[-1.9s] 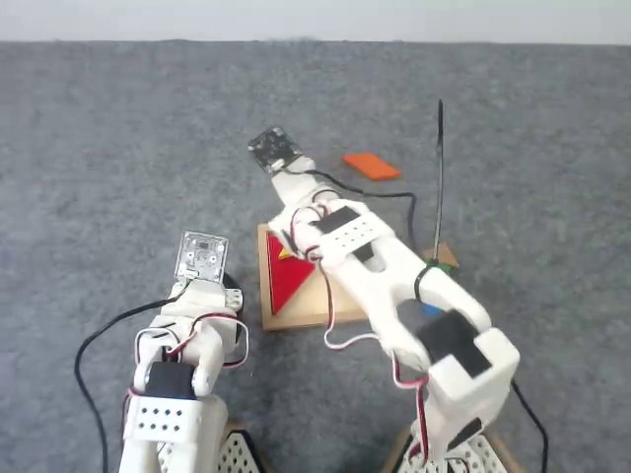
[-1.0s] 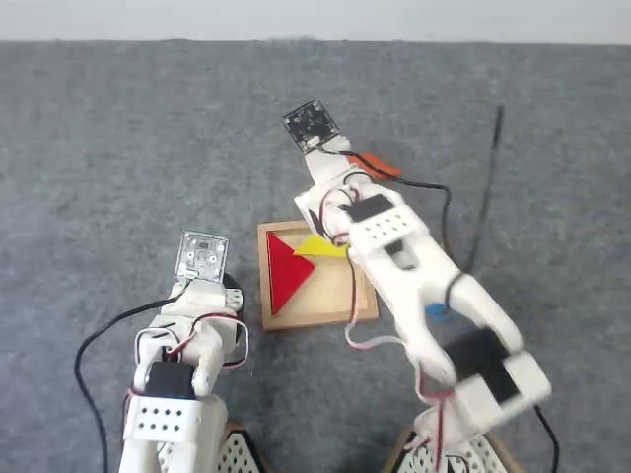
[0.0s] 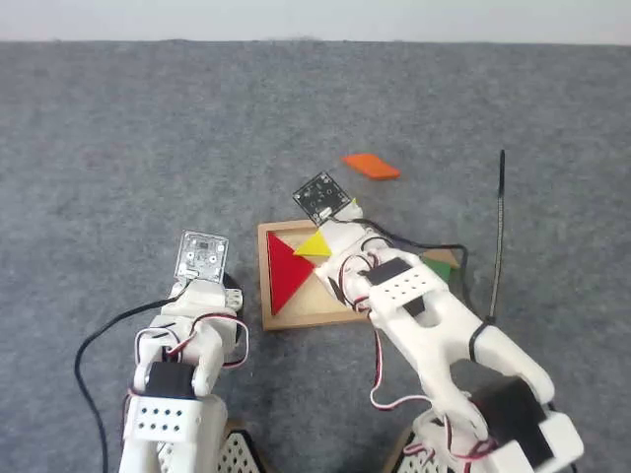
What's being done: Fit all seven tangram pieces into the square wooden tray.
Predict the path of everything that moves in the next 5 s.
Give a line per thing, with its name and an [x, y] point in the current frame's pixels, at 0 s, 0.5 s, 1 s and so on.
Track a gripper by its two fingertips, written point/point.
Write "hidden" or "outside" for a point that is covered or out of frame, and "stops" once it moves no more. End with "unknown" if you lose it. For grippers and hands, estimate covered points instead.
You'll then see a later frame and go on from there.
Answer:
yellow triangle: [333, 236] [333, 236] [334, 235] [337, 228] [335, 231] [333, 235] [323, 233] [315, 234] [314, 236] [316, 241] [317, 249]
right gripper: [347, 273]/[357, 266] [345, 272]/[355, 265] [341, 264]/[351, 257] [333, 256]/[343, 249] [340, 247]/[350, 240] [374, 219]/[385, 214] [361, 232]/[372, 227] [348, 255]/[358, 249] [343, 239]/[353, 232] [339, 224]/[350, 218] [340, 230]/[349, 224]

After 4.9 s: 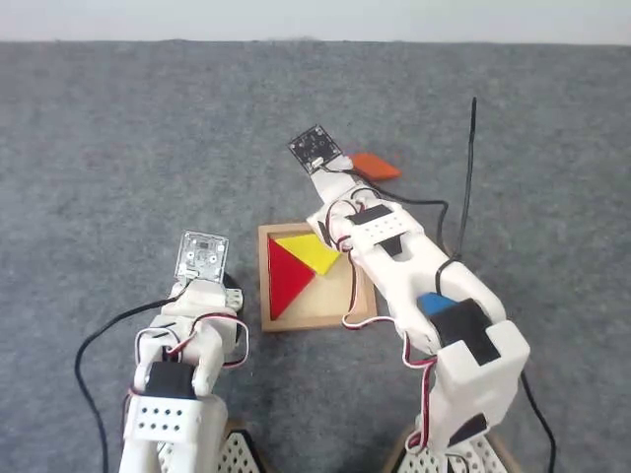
orange parallelogram: [371, 166] [371, 166] [371, 166] [371, 166] [371, 166] hidden [371, 166] [409, 206] [426, 271] [388, 315] [367, 304]
right gripper: [337, 229]/[347, 223] [349, 234]/[359, 228] [353, 244]/[362, 238] [370, 223]/[383, 217] [364, 195]/[385, 181] [359, 178]/[381, 159] [363, 176]/[380, 158] [401, 216]/[417, 198] [417, 278]/[432, 261] [383, 324]/[395, 305] [363, 315]/[375, 295]

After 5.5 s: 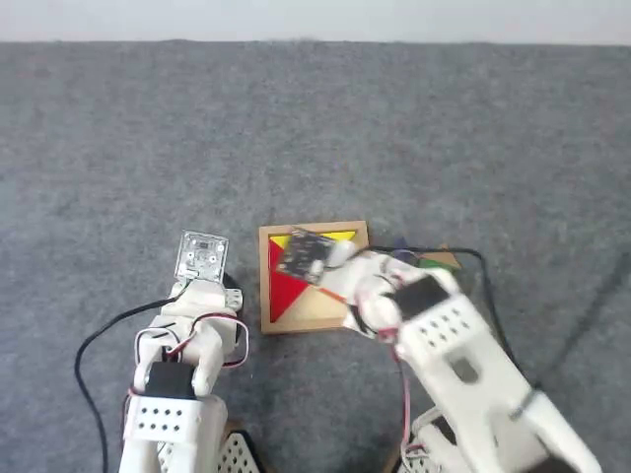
orange parallelogram: [346, 294] [321, 293] [311, 293] [314, 297] [316, 301] [317, 301] [318, 301] [323, 297] [324, 297] [317, 298] [298, 309]
right gripper: [344, 305]/[354, 284] [322, 304]/[326, 282] [314, 304]/[314, 282] [317, 308]/[315, 287] [321, 311]/[317, 289] [323, 311]/[319, 289] [325, 310]/[321, 288] [344, 306]/[342, 285] [346, 302]/[345, 283] [338, 302]/[338, 285] [324, 312]/[323, 296]

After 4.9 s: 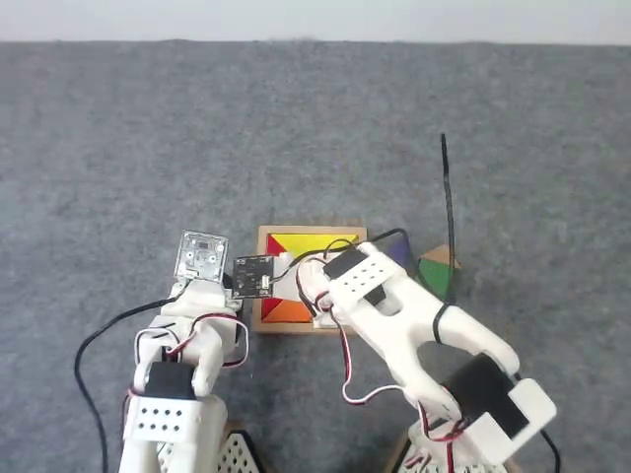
right gripper: [321, 312]/[320, 297] [333, 309]/[333, 294] [377, 280]/[387, 266] [420, 268]/[439, 258] [437, 255]/[461, 253] [441, 252]/[469, 253] [436, 255]/[466, 256] [434, 254]/[463, 256] [428, 255]/[457, 251] [426, 260]/[453, 248] [422, 273]/[441, 254]

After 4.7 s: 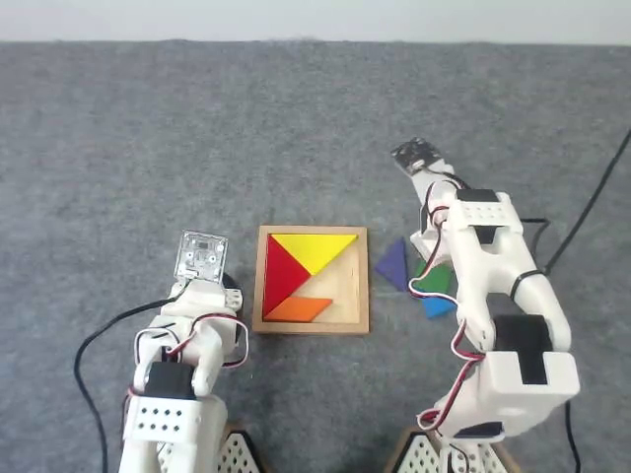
small tan triangle: hidden [426, 265] [425, 264] hidden hidden hidden [431, 259] hidden hidden hidden [312, 290]
green square: [434, 279] [431, 289] [430, 291] [430, 291] [430, 291] [431, 292] [432, 292] [433, 293] [433, 293] hidden [433, 293]
small blue triangle: [435, 305] [432, 316] stops
right gripper: [426, 262]/[451, 247] [422, 274]/[441, 255] [424, 269]/[443, 249] [422, 270]/[439, 248] [418, 277]/[429, 253] [420, 272]/[432, 251] [422, 267]/[435, 248] [391, 274]/[403, 256] [337, 288]/[347, 270] [314, 298]/[318, 280] [312, 297]/[315, 279]

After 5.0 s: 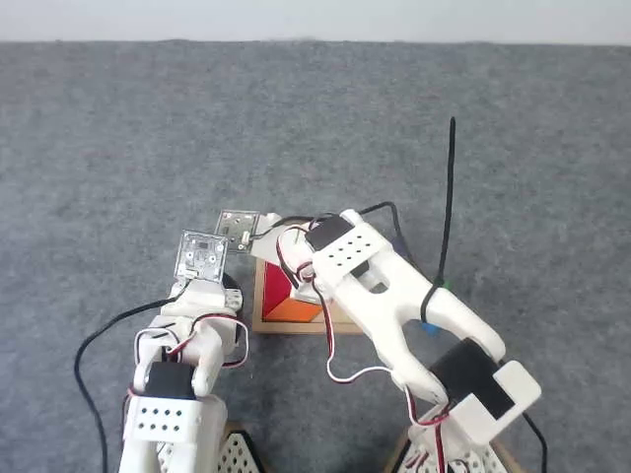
right gripper: [312, 297]/[315, 279] [312, 297]/[315, 277] [314, 295]/[319, 273] [322, 290]/[329, 267] [329, 285]/[338, 261] [376, 292]/[394, 269] [413, 300]/[439, 279] [414, 301]/[444, 283] [415, 299]/[448, 285] stops

